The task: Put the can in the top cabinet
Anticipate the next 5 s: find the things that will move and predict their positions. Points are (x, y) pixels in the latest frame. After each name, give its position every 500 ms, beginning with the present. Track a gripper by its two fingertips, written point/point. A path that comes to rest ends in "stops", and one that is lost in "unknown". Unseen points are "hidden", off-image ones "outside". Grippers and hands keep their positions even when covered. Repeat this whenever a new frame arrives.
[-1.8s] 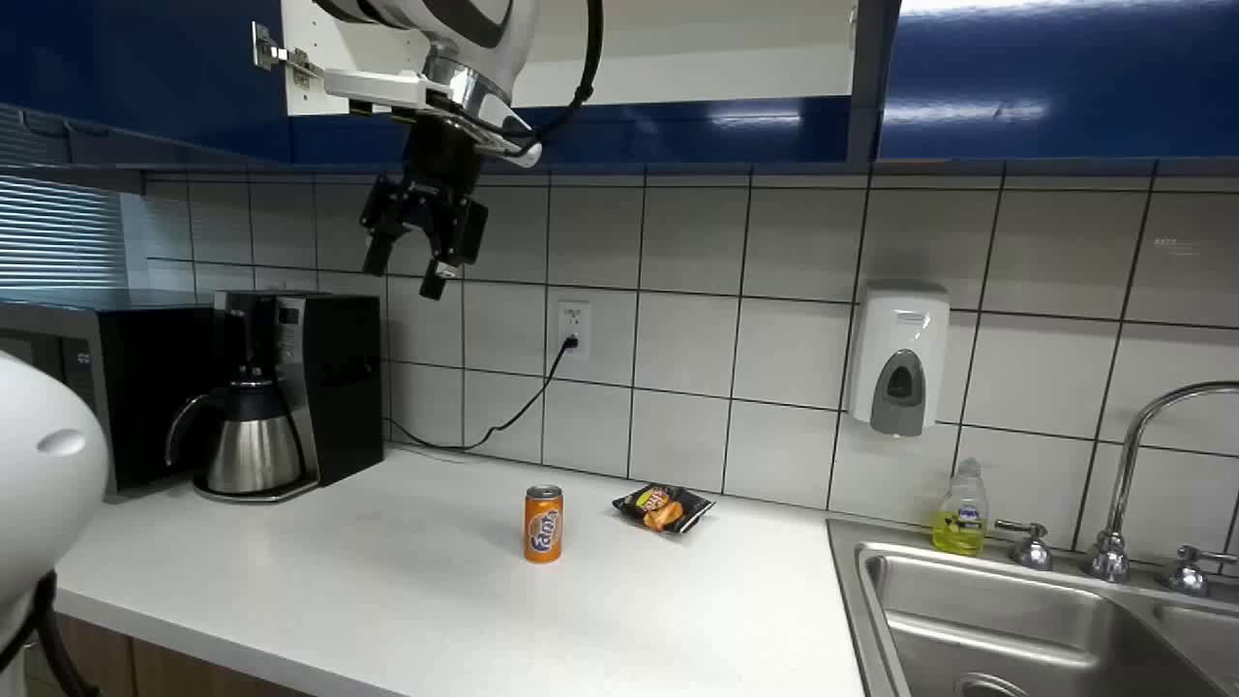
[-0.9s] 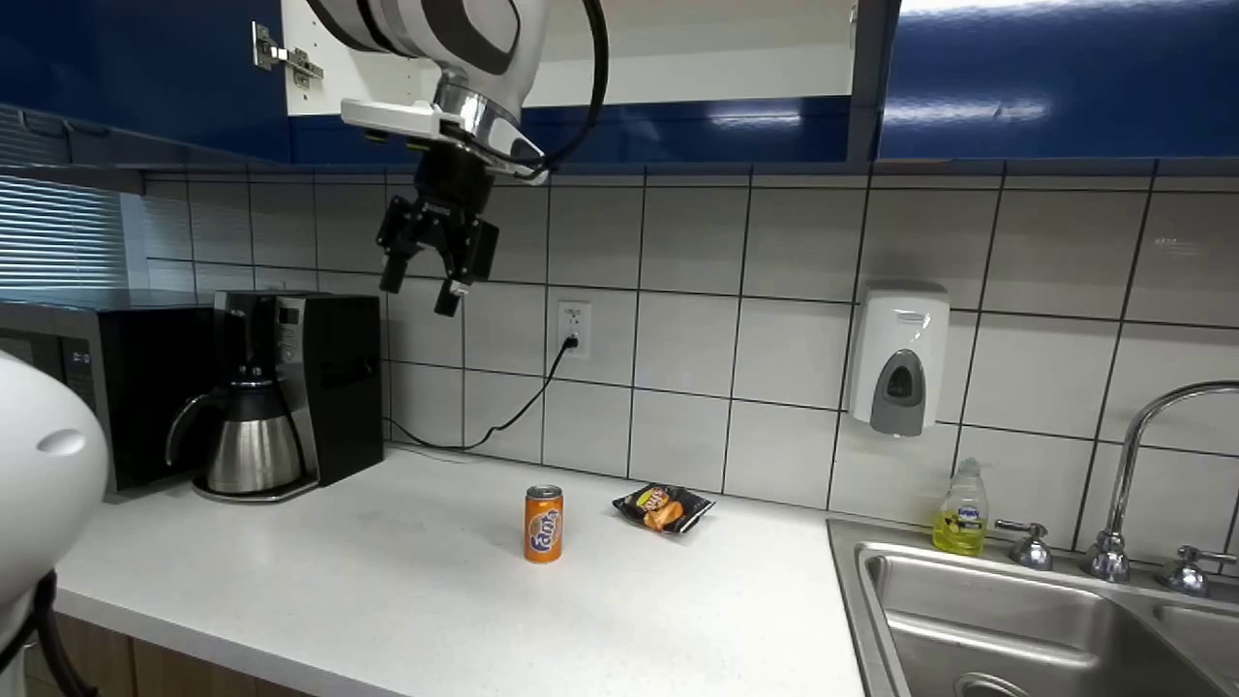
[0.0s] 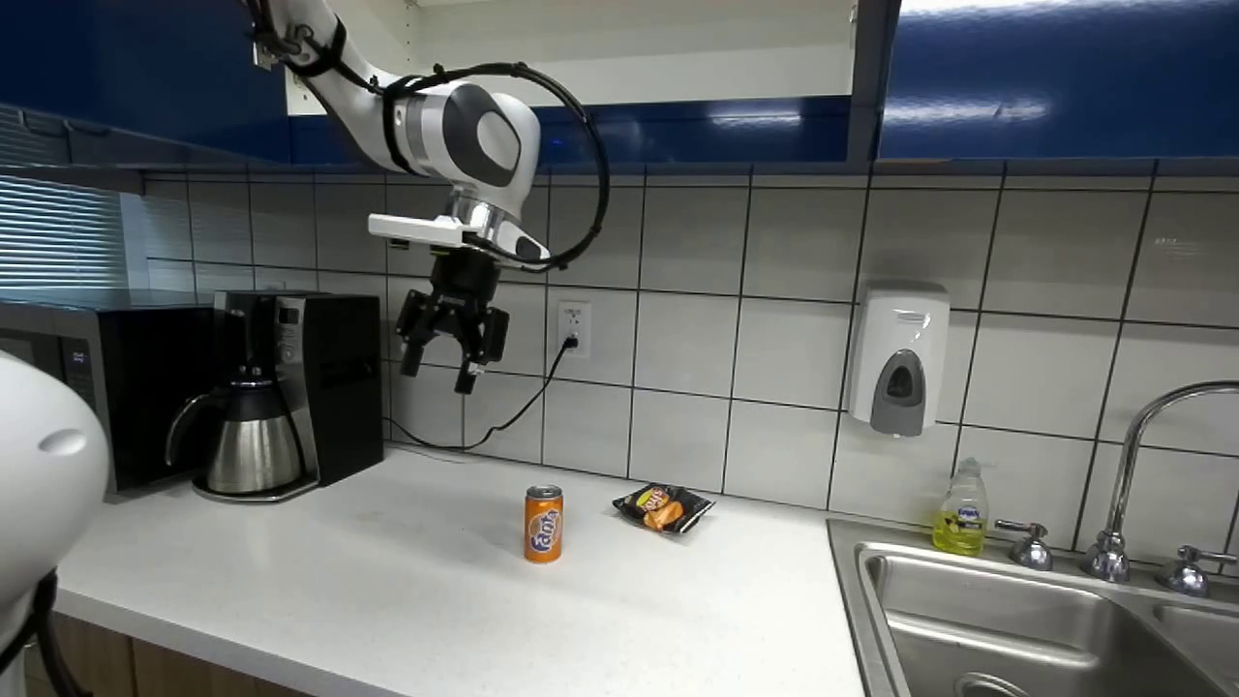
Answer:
gripper: (464, 393)/(410, 377) (465, 407)/(411, 391) (475, 454)/(420, 440) (484, 497)/(427, 485) (504, 534)/(450, 520) (522, 551)/(471, 537) (550, 540)/(499, 529) (558, 534)/(508, 524) (563, 532)/(513, 523) (563, 531)/(515, 522) (554, 533)/(524, 527)

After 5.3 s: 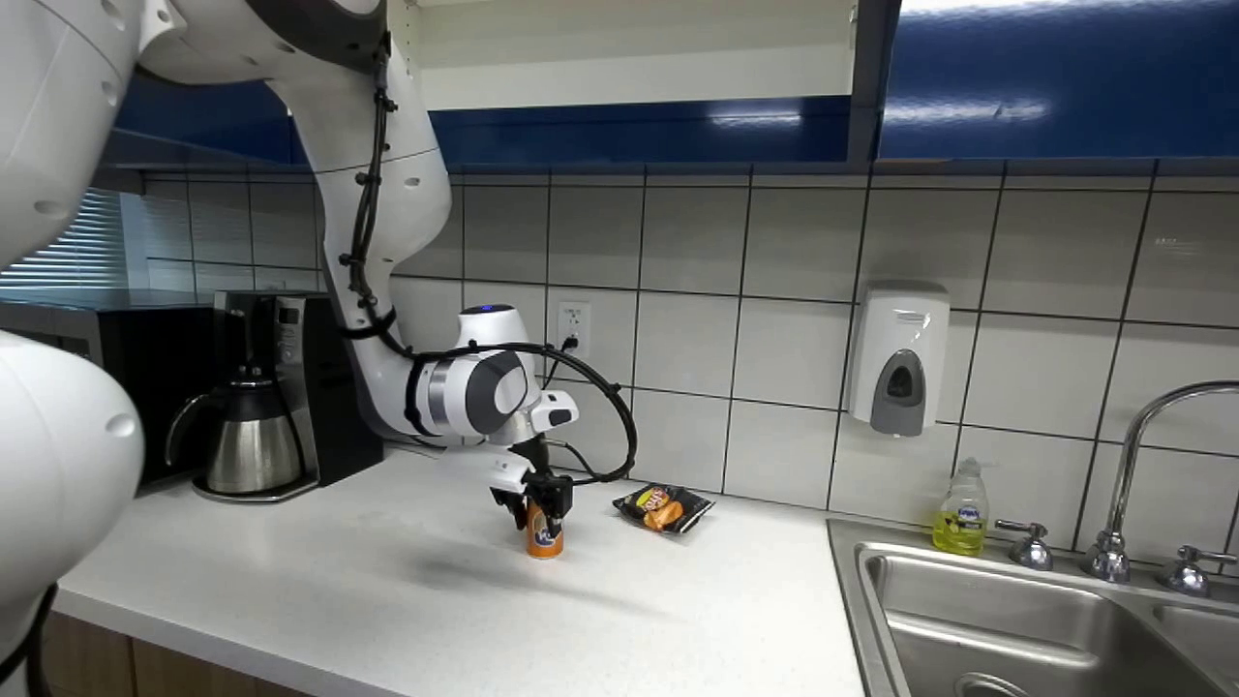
orange Fanta can: (544, 521) (544, 521) (543, 518) (539, 500) (534, 481) (517, 458) (498, 428) (483, 388) (469, 345) (458, 280) (452, 216)
gripper: (554, 532)/(524, 527) (554, 532)/(524, 527) (554, 532)/(524, 526) (551, 515)/(522, 510) (545, 494)/(515, 489) (528, 472)/(499, 468) (506, 442)/(476, 438) (492, 400)/(462, 396) (477, 354)/(446, 350) (467, 288)/(436, 286) (460, 220)/(429, 220)

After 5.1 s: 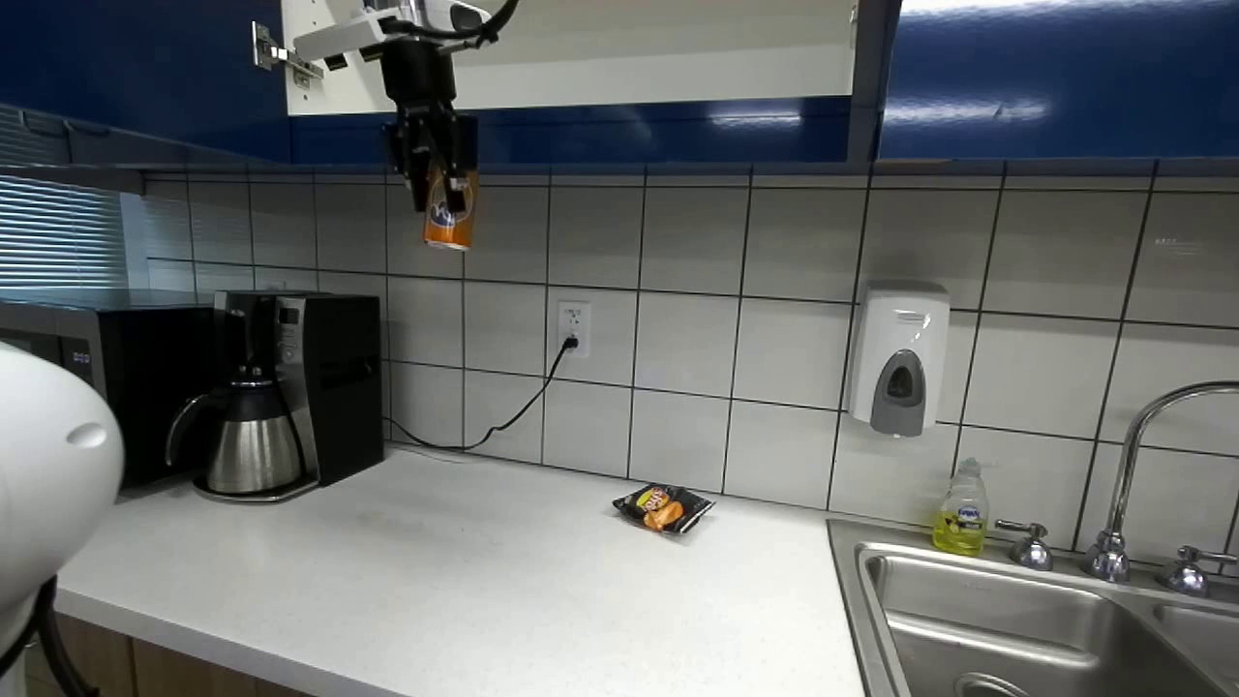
orange Fanta can: (451, 207) (450, 149) (454, 110) (458, 75) (465, 53) (474, 48) (488, 56) (503, 64) (515, 68) (523, 70) (527, 70)
gripper: (459, 210)/(427, 211) (459, 152)/(427, 154) (463, 109)/(431, 112) (467, 75)/(437, 78) (473, 54)/(445, 58) (479, 46)/(452, 50) (493, 60)/(467, 64) (509, 67)/(485, 72) (520, 72)/(497, 77) (531, 76)/(503, 82) (540, 77)/(506, 85)

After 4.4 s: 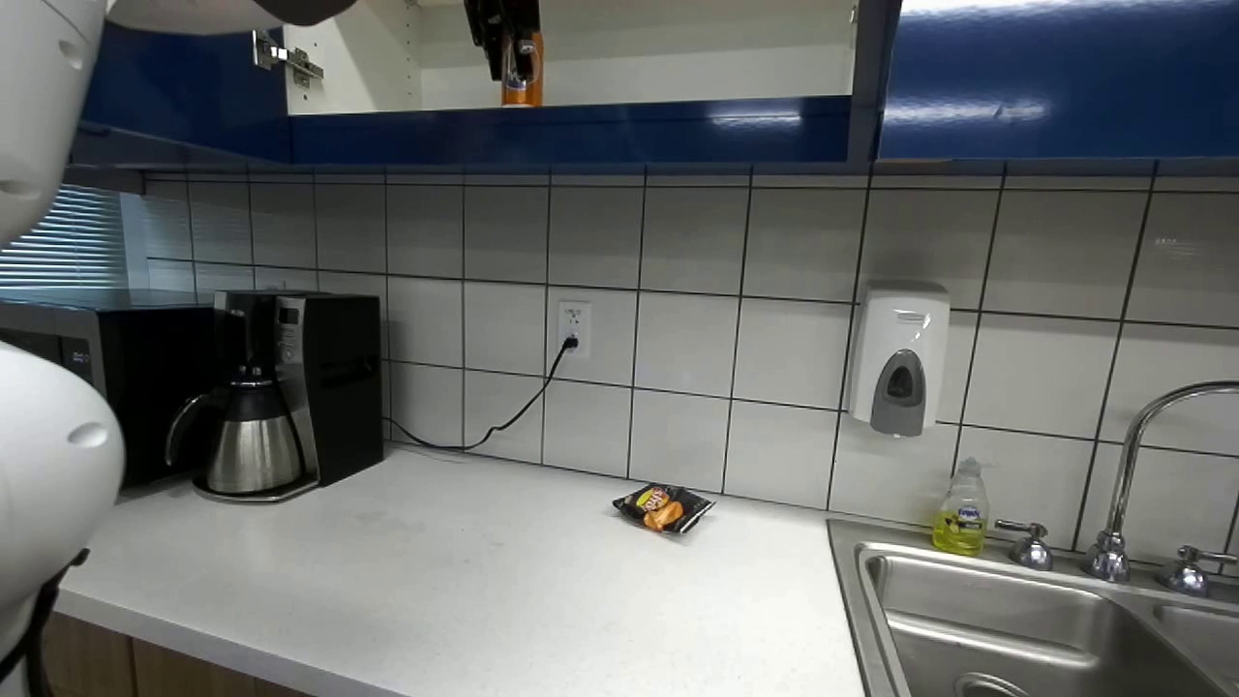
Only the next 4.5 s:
gripper: (528, 75)/(503, 80) (539, 77)/(505, 85) (535, 67)/(500, 75) (515, 40)/(477, 50) (495, 6)/(452, 19) outside/(424, 3) (436, 13)/(386, 27) (414, 74)/(357, 82) (399, 181)/(337, 181) (394, 275)/(332, 269)

